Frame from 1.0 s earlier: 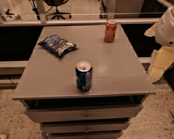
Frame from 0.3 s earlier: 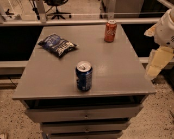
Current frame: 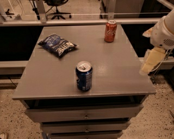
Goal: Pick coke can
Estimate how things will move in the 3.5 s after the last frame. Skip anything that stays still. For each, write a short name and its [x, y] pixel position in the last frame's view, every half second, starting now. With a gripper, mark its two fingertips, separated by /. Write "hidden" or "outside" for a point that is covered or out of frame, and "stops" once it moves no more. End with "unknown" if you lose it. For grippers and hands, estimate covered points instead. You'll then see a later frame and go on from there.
robot gripper: [142, 73]/[143, 34] [134, 61]/[142, 29] [128, 50]/[140, 24] [120, 43]/[134, 23] [111, 39]/[126, 23] [106, 38]/[118, 24] [101, 36]/[111, 25] [103, 32]/[108, 25]

